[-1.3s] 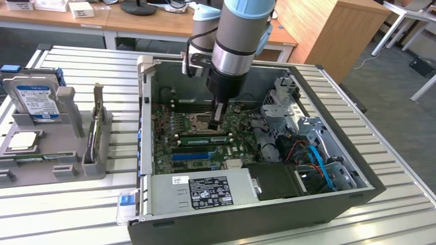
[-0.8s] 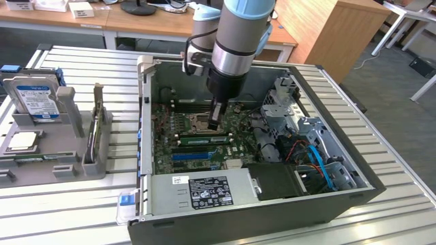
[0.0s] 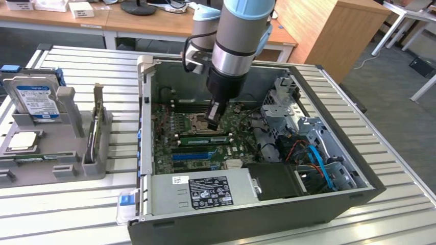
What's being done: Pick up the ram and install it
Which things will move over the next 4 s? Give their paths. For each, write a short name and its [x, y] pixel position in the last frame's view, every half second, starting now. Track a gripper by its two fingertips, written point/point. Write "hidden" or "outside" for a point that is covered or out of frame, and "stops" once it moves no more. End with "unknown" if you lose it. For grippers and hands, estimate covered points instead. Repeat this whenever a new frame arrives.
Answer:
black robot gripper: [211, 129]/[215, 116] [212, 130]/[214, 115] [212, 130]/[213, 115] [212, 130]/[213, 115] [212, 130]/[213, 115] [212, 130]/[213, 115] [212, 130]/[211, 115] [212, 130]/[208, 115] [213, 131]/[206, 115]

